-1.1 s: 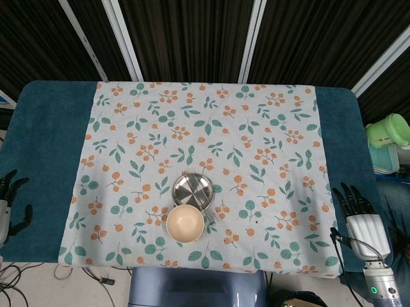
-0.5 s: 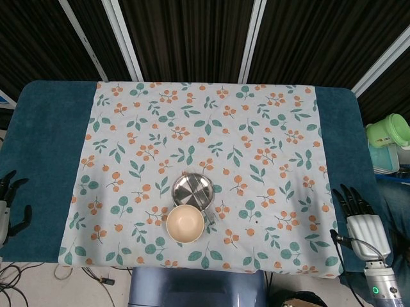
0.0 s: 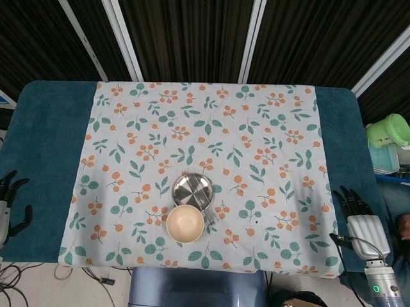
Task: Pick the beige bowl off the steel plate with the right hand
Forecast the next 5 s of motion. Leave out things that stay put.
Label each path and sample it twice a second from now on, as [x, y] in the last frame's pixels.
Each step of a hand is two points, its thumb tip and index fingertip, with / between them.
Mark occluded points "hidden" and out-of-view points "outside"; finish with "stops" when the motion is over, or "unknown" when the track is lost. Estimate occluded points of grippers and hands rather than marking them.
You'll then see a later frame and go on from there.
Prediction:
beige bowl: [185, 224] [185, 224] [185, 224] [185, 224] [185, 224] [185, 224] [185, 224] [185, 226] [189, 219] [210, 187] [242, 157]
right robot hand: [331, 234]/[334, 191] [295, 233]/[286, 191] [252, 234]/[232, 197] [225, 240]/[201, 206] [207, 243]/[180, 210] [198, 243]/[168, 213] [197, 242]/[167, 212] [193, 244]/[168, 218] [196, 238]/[174, 209] [216, 206]/[200, 172] [246, 176]/[234, 141]

